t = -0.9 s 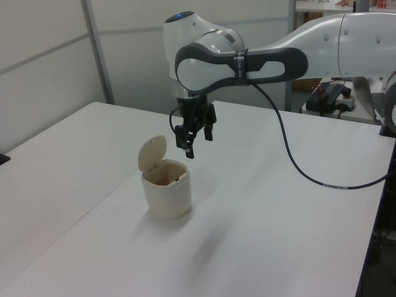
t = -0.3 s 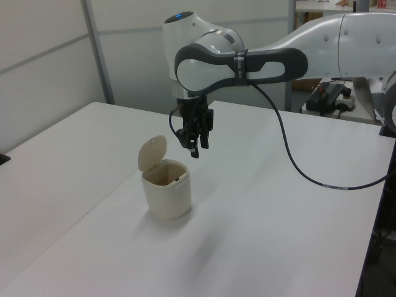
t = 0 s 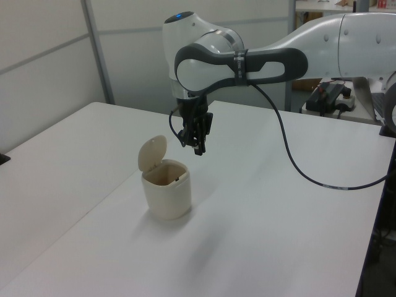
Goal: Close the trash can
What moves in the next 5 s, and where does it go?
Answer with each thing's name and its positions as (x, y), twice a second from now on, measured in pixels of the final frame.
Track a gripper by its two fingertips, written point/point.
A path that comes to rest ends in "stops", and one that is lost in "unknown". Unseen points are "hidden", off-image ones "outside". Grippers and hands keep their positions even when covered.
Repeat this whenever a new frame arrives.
cream trash can lid: (152, 153) (152, 153) (152, 153) (152, 153) (156, 157) (162, 166) (166, 173) stops
gripper: (202, 152)/(199, 155) (197, 151)/(197, 152) (164, 135)/(164, 135) (143, 130)/(143, 130) (154, 146)/(153, 147) (169, 164)/(169, 164) (174, 177)/(174, 177) (174, 173)/(174, 173) (183, 156)/(181, 157) (201, 149)/(190, 160) (203, 144)/(187, 161)

